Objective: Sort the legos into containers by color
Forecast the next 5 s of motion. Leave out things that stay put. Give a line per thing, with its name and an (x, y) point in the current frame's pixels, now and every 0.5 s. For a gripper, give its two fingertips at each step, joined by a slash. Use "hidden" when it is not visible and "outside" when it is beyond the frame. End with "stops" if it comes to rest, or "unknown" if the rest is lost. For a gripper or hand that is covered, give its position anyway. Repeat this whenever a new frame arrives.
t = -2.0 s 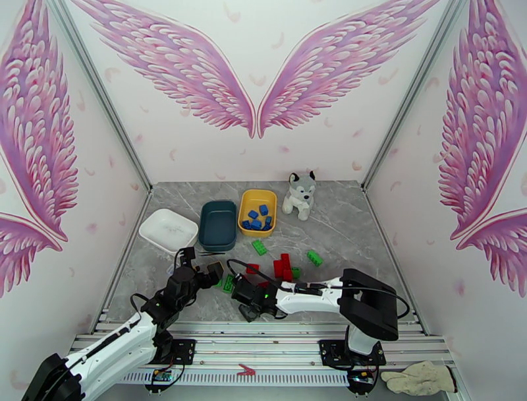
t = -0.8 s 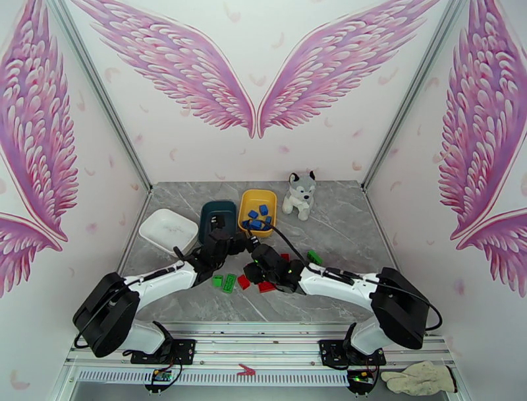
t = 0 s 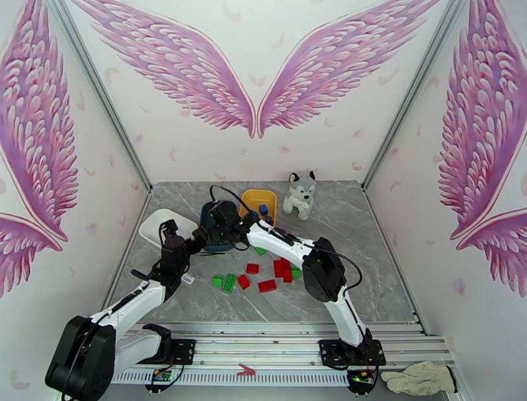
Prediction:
left gripper: (208, 238)/(201, 227) (207, 243)/(200, 233) (218, 257)/(213, 245) (223, 276)/(221, 265) (226, 283)/(226, 271) (226, 284)/(227, 272) (227, 284)/(228, 272) (227, 284)/(229, 274) (227, 283)/(228, 275) (221, 243)/(222, 235) (223, 227)/(224, 218)
right gripper: (209, 238)/(208, 229) (217, 221)/(215, 212) (214, 229)/(213, 216) (243, 251)/(241, 238) (243, 281)/(239, 268) (246, 282)/(242, 269) (249, 283)/(245, 270) (251, 284)/(248, 271) stops

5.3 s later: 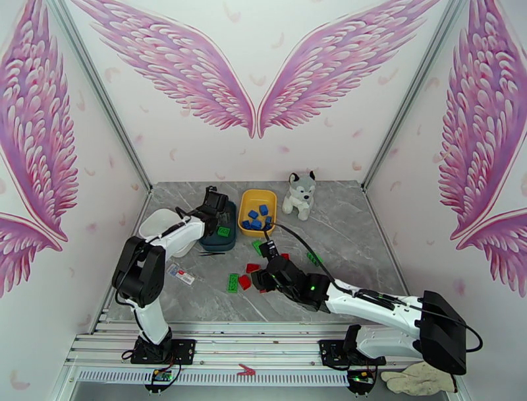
long green lego brick: (232, 283) hidden hidden hidden hidden hidden hidden hidden hidden (208, 238) hidden
left gripper: (226, 223)/(227, 214) (231, 254)/(234, 244) (237, 285)/(242, 274) (238, 296)/(244, 284) (237, 294)/(243, 283) (234, 285)/(238, 276) (222, 242)/(224, 234) (221, 243)/(221, 233) (222, 256)/(222, 245) (223, 265)/(221, 252) (220, 254)/(217, 242)
right gripper: (255, 286)/(252, 273) (259, 290)/(255, 277) (263, 294)/(259, 280) (264, 295)/(260, 282) (264, 295)/(260, 282) (261, 296)/(258, 283) (260, 282)/(257, 268) (257, 272)/(254, 259) (253, 264)/(250, 252) (250, 258)/(247, 246) (248, 259)/(245, 248)

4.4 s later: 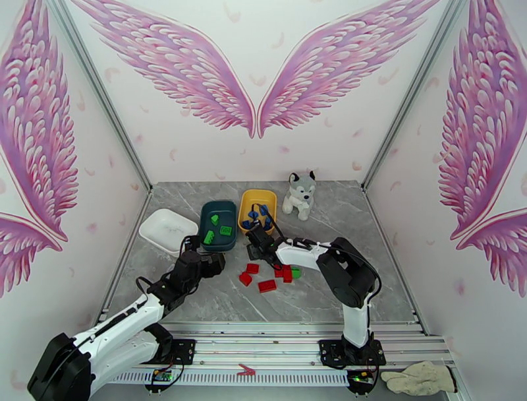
long green lego brick: hidden hidden hidden (242, 243) (220, 225) hidden (225, 239) (225, 239) (225, 239) (225, 239) hidden
left gripper: (224, 267)/(222, 254) (221, 256)/(218, 244) (218, 246)/(213, 235) (213, 239)/(207, 228) (204, 243)/(198, 232) (211, 255)/(206, 244) (237, 271)/(235, 258) (248, 270)/(247, 258) (259, 270)/(260, 258) (264, 267)/(264, 255) (260, 261)/(259, 249)
right gripper: (250, 258)/(247, 246) (248, 259)/(245, 248) (246, 259)/(243, 249) (238, 255)/(236, 246) (216, 239)/(214, 229) (219, 245)/(217, 232) (253, 256)/(252, 243) (272, 258)/(273, 245) (290, 259)/(294, 248) (300, 259)/(305, 249) (298, 256)/(301, 247)

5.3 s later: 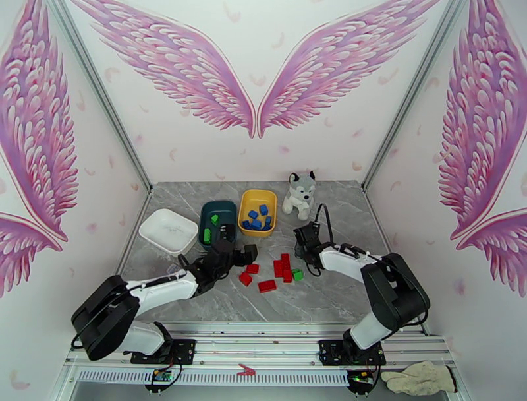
long red lego brick: (285, 261) (285, 261) (285, 261) (285, 261) (285, 261) (285, 261) (285, 260) (283, 255) (281, 247) (281, 247) hidden
red lego brick: (287, 276) (287, 276) (287, 276) (287, 276) (287, 276) (287, 276) (287, 274) (286, 267) (286, 258) (286, 258) hidden
left gripper: (257, 257)/(255, 245) (232, 251)/(229, 239) (207, 244)/(202, 234) (220, 254)/(216, 242) (238, 266)/(236, 253) (254, 273)/(255, 261) (258, 270)/(257, 257) (258, 270)/(257, 257) (255, 268)/(255, 255) (248, 261)/(247, 249) (228, 247)/(224, 235)
right gripper: (296, 255)/(298, 246) (256, 242)/(256, 233) (217, 229)/(215, 219) (231, 240)/(230, 228) (257, 259)/(257, 246) (289, 286)/(289, 273) (291, 292)/(291, 279) (289, 284)/(290, 272) (290, 273)/(291, 263) (290, 275)/(291, 266) (270, 265)/(269, 255)

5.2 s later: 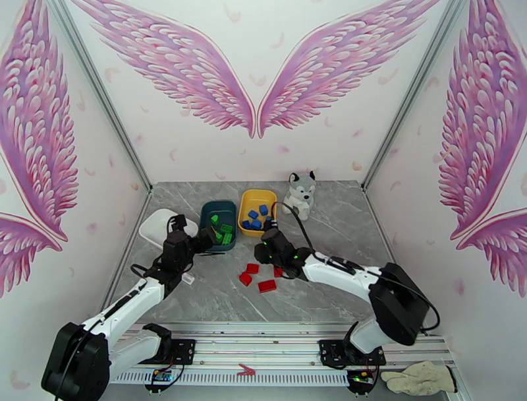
small red lego brick: (245, 279) (245, 279) (245, 279) (245, 279) (245, 279) (245, 279) hidden (234, 261) (211, 242) hidden hidden
left gripper: (217, 239)/(211, 228) (196, 243)/(189, 232) (206, 252)/(200, 243) (230, 279)/(228, 267) (241, 299)/(248, 285) (247, 295)/(254, 284) (246, 288)/(251, 278) (238, 273)/(241, 263) (215, 250)/(214, 241) (200, 245)/(198, 235) (197, 244)/(195, 235)
right gripper: (256, 257)/(255, 247) (217, 231)/(216, 220) (218, 237)/(217, 224) (252, 262)/(251, 248) (273, 287)/(272, 274) (275, 290)/(273, 276) (273, 291)/(271, 278) (258, 289)/(255, 276) (232, 276)/(229, 263) (225, 271)/(223, 258) (226, 271)/(223, 258)

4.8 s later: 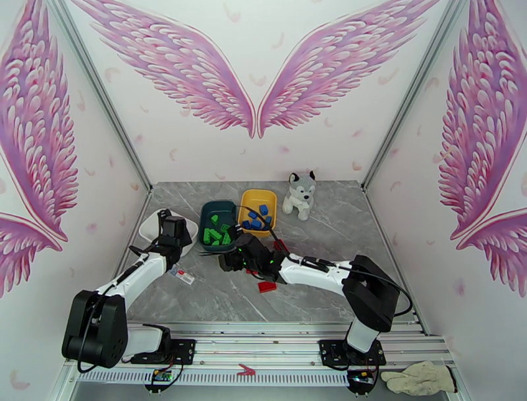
left gripper: (190, 241)/(188, 232) (207, 249)/(205, 239) (223, 257)/(223, 245) (240, 272)/(243, 259) (254, 277)/(258, 265) (262, 278)/(266, 268) (248, 269)/(251, 261) (216, 251)/(216, 242) (197, 243)/(195, 233) (197, 244)/(193, 232) (229, 266)/(229, 253)
right gripper: (221, 268)/(219, 255) (232, 276)/(229, 263) (242, 284)/(239, 271) (257, 289)/(254, 276) (267, 290)/(264, 277) (273, 292)/(270, 278) (268, 292)/(266, 279) (257, 293)/(254, 280) (248, 293)/(245, 280) (245, 292)/(241, 279) (254, 292)/(251, 279)

